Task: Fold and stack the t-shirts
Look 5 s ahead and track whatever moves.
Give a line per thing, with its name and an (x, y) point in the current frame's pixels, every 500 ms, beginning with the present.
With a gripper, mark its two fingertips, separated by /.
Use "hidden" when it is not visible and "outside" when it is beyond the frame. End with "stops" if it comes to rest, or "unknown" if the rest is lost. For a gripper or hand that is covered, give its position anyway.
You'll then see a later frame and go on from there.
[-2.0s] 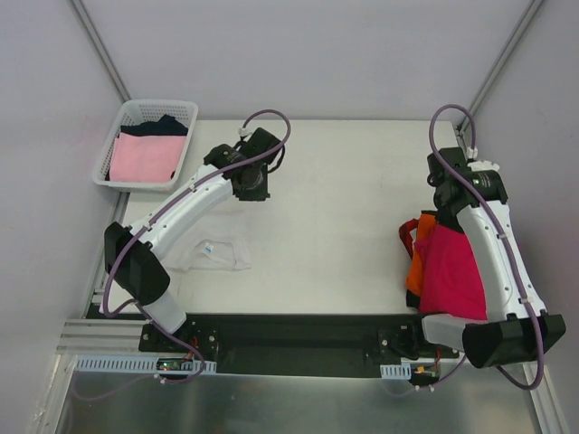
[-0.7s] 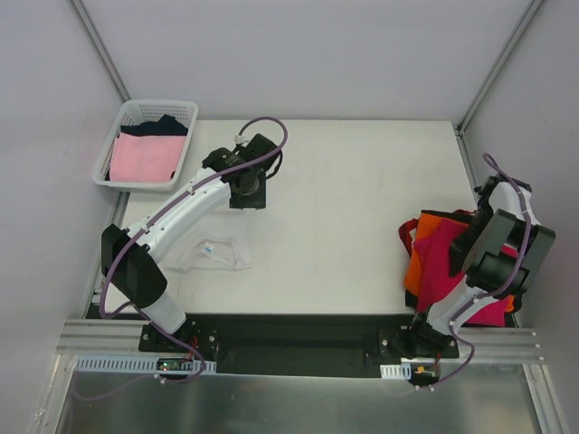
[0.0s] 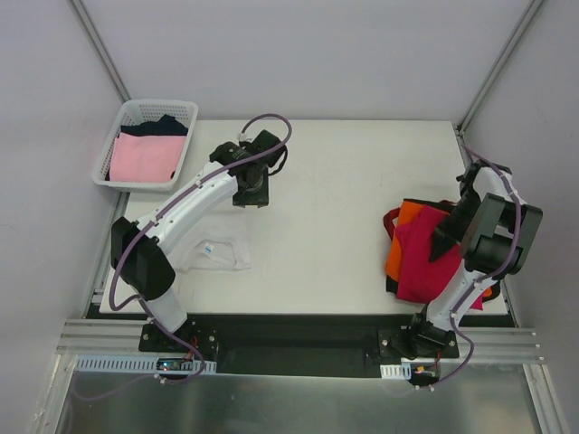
stack of folded t-shirts (magenta, orange, black): (442, 254) (417, 241) (399, 228) (381, 214) (365, 205) (351, 207) (344, 210) stops
robot's left gripper: (245, 204)/(256, 204) (246, 205)/(258, 205) (245, 207)/(257, 207) (245, 208)/(256, 208) (242, 215)/(253, 215) (235, 222)/(247, 222) (228, 228)/(240, 229) (215, 208)/(252, 206) (162, 247)/(193, 226) (173, 253)/(196, 229) (187, 231)/(188, 231)
robot's right gripper: (430, 262)/(430, 262) (404, 247)/(404, 247) (387, 223)/(387, 223) (372, 215)/(372, 215) (355, 214)/(355, 214) (340, 217)/(340, 217) (327, 222)/(327, 222) (313, 206)/(341, 219) (284, 235)/(310, 239) (273, 244)/(299, 245) (284, 252)/(302, 250)

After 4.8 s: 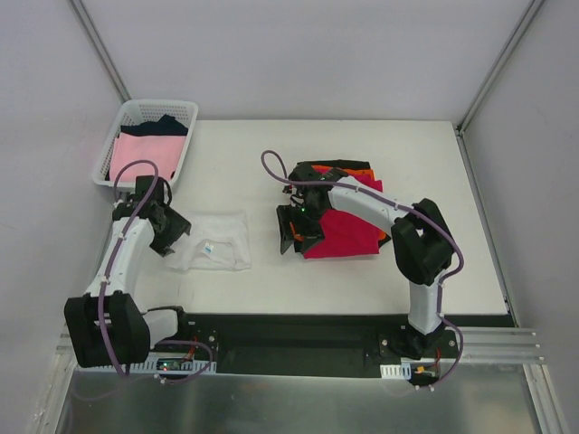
folded white t-shirt: (209, 241) (209, 241) (209, 241) (209, 241) (209, 241) (212, 240) (222, 237) stops
robot's left gripper: (173, 249)/(186, 233) (219, 222)/(220, 221) (214, 245)/(215, 244) (197, 254)/(198, 254) (185, 252)/(186, 252) (208, 252)/(208, 251) (229, 247)/(229, 247) (223, 237)/(228, 235) (214, 232)/(229, 222) (221, 238)/(235, 227) (228, 235)/(240, 226)
robot's right gripper: (282, 252)/(301, 252) (281, 241)/(298, 240) (289, 236)/(306, 235) (292, 237)/(308, 236) (291, 236)/(308, 235) (293, 237)/(309, 236) (292, 237)/(309, 236) (284, 234)/(309, 234) (263, 203)/(283, 210) (288, 206)/(296, 210) (335, 202)/(335, 202)

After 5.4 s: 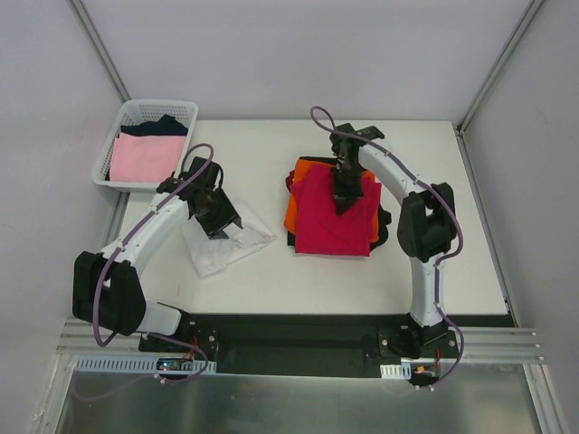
stack of folded t-shirts (magenta, orange, black): (337, 206) (340, 207) (336, 200) (331, 192) (331, 192) (330, 190) (335, 190) (340, 191) stops
robot's left gripper: (229, 235)/(241, 226) (230, 236)/(242, 228) (232, 238)/(244, 230) (239, 237)/(251, 230) (245, 233)/(257, 226) (246, 239)/(258, 232) (251, 236)/(263, 230) (253, 235)/(265, 229) (254, 233)/(266, 227) (236, 212)/(249, 205) (206, 251)/(218, 239)
robot's right gripper: (340, 214)/(340, 214) (350, 223)/(350, 223) (344, 212)/(344, 212) (334, 191)/(335, 191) (316, 172)/(316, 172) (312, 173)/(312, 173) (341, 176)/(341, 176) (348, 178)/(348, 178) (349, 167)/(352, 179) (331, 141)/(333, 157) (270, 209)/(281, 218)

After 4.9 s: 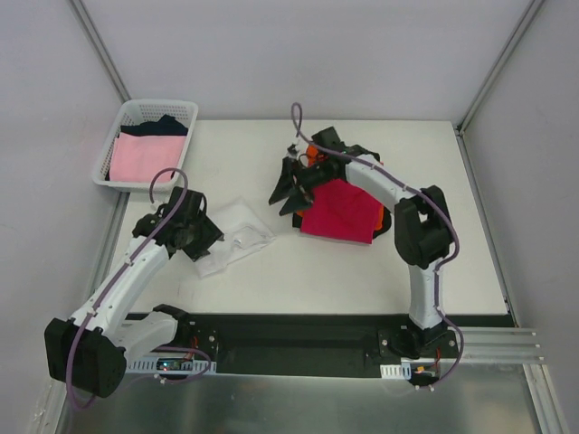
folded white t-shirt: (225, 237) (225, 237) (225, 237) (225, 237) (225, 237) (227, 238) (230, 237) (234, 237) (238, 236) stops
robot's left gripper: (208, 249)/(220, 238) (190, 271)/(214, 247) (190, 281)/(215, 259) (201, 277)/(225, 256) (184, 269)/(211, 250) (189, 264)/(214, 245) (193, 253)/(213, 231) (193, 246)/(210, 223) (206, 237)/(221, 216) (208, 246)/(223, 226) (212, 245)/(224, 228)
robot's right gripper: (271, 203)/(281, 213) (283, 233)/(300, 235) (275, 242)/(293, 242) (258, 232)/(276, 227) (259, 220)/(276, 215) (250, 226)/(265, 226) (252, 234)/(266, 235) (253, 235)/(267, 236) (253, 236)/(268, 236) (255, 228)/(271, 230) (255, 222)/(270, 225)

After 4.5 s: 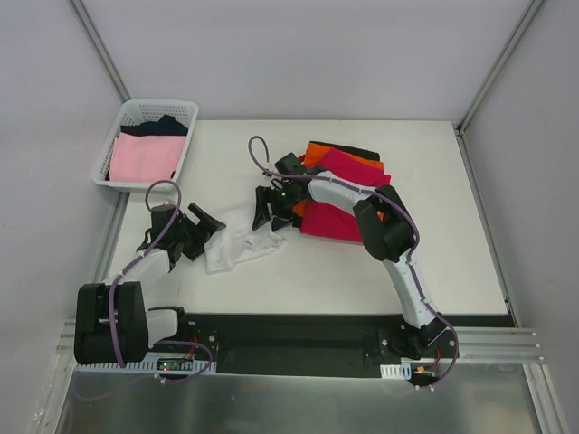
folded white t-shirt: (242, 236) (239, 239) (237, 241) (237, 242) (239, 238) (245, 224) (252, 210) (261, 195) (277, 184) (299, 173) (321, 172)
robot's left gripper: (207, 246)/(223, 226) (211, 245)/(224, 228) (218, 244)/(221, 241) (219, 244)/(220, 243) (219, 235)/(219, 234) (225, 223)/(226, 222) (232, 207)/(233, 206) (241, 189)/(242, 188) (255, 180)/(256, 179) (279, 169)/(280, 169) (302, 173)/(303, 172)
robot's right gripper: (255, 229)/(271, 231) (256, 221)/(271, 225) (251, 236)/(255, 237) (253, 237)/(254, 238) (259, 233)/(259, 233) (262, 221)/(262, 221) (268, 208)/(269, 208) (282, 192)/(282, 192) (297, 179)/(298, 179) (322, 166)/(323, 167) (344, 172)/(345, 173)

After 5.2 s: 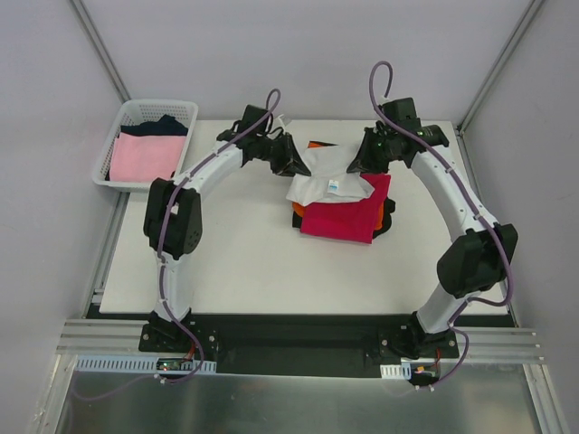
folded white t-shirt: (329, 175) (337, 173) (343, 173) (341, 178) stops
robot's left gripper: (308, 173)/(309, 172) (318, 170)/(319, 169) (320, 173)/(321, 172) (317, 178)/(319, 176) (308, 182)/(327, 168) (302, 177)/(324, 165) (284, 158)/(284, 158) (314, 179)/(314, 179) (319, 176)/(319, 176) (301, 176)/(302, 175) (277, 199)/(279, 198)
robot's right gripper: (351, 171)/(352, 171) (363, 169)/(363, 169) (366, 171)/(366, 172) (367, 175)/(375, 178) (368, 172)/(384, 179) (372, 170)/(389, 177) (384, 159)/(384, 159) (335, 174)/(335, 174) (320, 171)/(320, 171) (312, 177)/(312, 177) (310, 194)/(310, 194)

